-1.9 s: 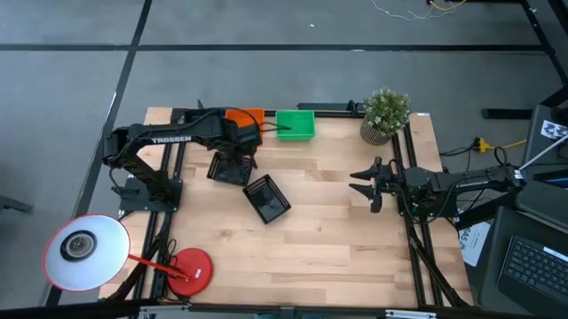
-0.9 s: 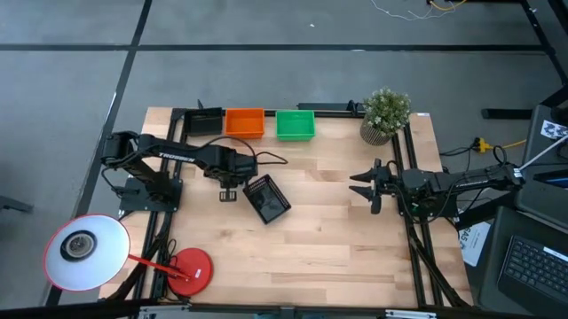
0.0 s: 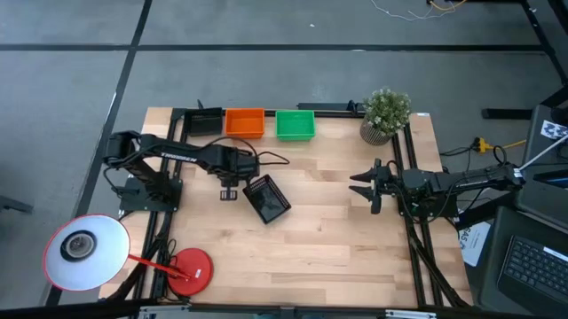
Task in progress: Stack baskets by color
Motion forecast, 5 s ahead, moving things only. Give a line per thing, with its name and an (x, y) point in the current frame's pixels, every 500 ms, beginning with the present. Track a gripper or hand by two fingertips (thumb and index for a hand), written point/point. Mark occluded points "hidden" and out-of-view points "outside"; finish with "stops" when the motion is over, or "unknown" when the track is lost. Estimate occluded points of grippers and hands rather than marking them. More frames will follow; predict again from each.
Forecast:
black mesh basket: (230, 167) (230, 167) (220, 156) (212, 140) (206, 121) stops
robot's left gripper: (235, 174)/(235, 178) (236, 175)/(236, 176) (230, 172)/(230, 172) (212, 146)/(212, 146) (219, 129)/(219, 129) (219, 124)/(219, 124) (207, 124)/(207, 124) (207, 120)/(207, 123) (206, 119)/(207, 125) (206, 121)/(207, 127) (238, 155)/(239, 161)

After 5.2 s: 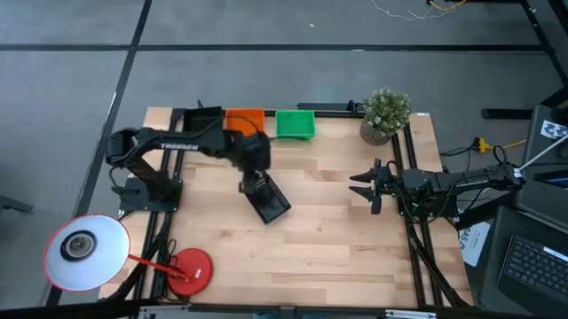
black mesh basket: (267, 199) (267, 199) (264, 202) (264, 202) (263, 202) (251, 183) (237, 160) (211, 127) (204, 117) stops
robot's left gripper: (261, 170)/(261, 176) (270, 209)/(266, 215) (268, 210)/(264, 216) (253, 203)/(249, 209) (255, 207)/(250, 212) (258, 209)/(253, 214) (250, 190)/(250, 190) (211, 134)/(211, 134) (205, 122)/(205, 122) (204, 125)/(204, 125) (200, 125)/(201, 129)

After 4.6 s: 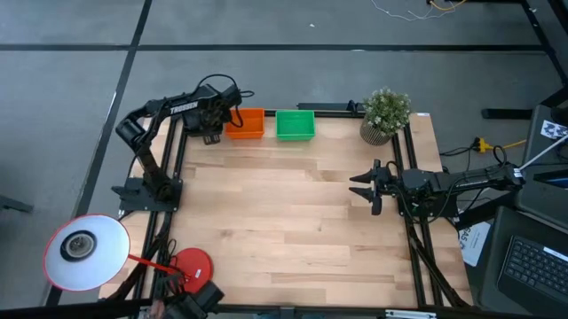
human hand: (156, 312)/(162, 301) outside outside outside (204, 307)/(215, 290) (220, 302)/(232, 284) (218, 312)/(225, 299) outside (202, 312)/(212, 299) (210, 314)/(218, 305) outside
robot's left gripper: (203, 125)/(203, 125) (199, 125)/(200, 130) (205, 136)/(206, 141) (235, 132)/(236, 136) (249, 120)/(249, 124) (266, 117)/(266, 121) (257, 119)/(258, 123) (250, 141)/(251, 145) (251, 130)/(252, 134) (251, 137)/(252, 141) (240, 147)/(240, 150)
robot's right gripper: (349, 189)/(350, 180) (349, 189)/(350, 180) (349, 187)/(350, 179) (349, 173)/(350, 164) (343, 176)/(345, 168) (343, 178)/(344, 169) (343, 179)/(345, 170) (343, 180)/(345, 171) (343, 179)/(345, 170) (343, 181)/(344, 172) (337, 172)/(339, 162)

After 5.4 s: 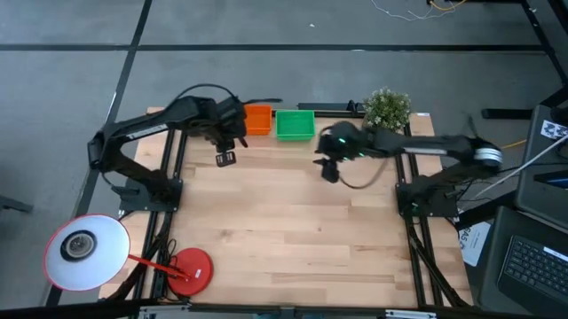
robot's left gripper: (233, 143)/(234, 145) (230, 145)/(230, 148) (221, 152)/(221, 155) (222, 152)/(222, 154) (222, 153)/(223, 155) (217, 153)/(218, 155) (206, 147)/(207, 149) (201, 137)/(201, 138) (197, 131)/(197, 131) (203, 136)/(203, 136) (197, 142)/(197, 142)
robot's right gripper: (315, 162)/(317, 152) (292, 154)/(293, 146) (294, 146)/(295, 139) (294, 141)/(296, 133) (296, 147)/(298, 140) (309, 163)/(311, 155) (322, 170)/(325, 162) (322, 174)/(324, 166) stops

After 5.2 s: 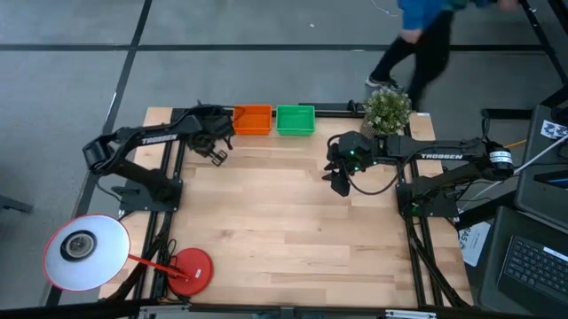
robot's left gripper: (204, 147)/(204, 147) (216, 162)/(216, 162) (233, 177)/(233, 177) (231, 183)/(231, 183) stops
robot's right gripper: (323, 179)/(324, 170) (329, 191)/(331, 182) (330, 192)/(333, 183) (333, 185)/(338, 175) (344, 187)/(347, 177) (349, 199)/(348, 188) (350, 201)/(349, 191) (356, 210)/(353, 199) (360, 200)/(357, 188) stops

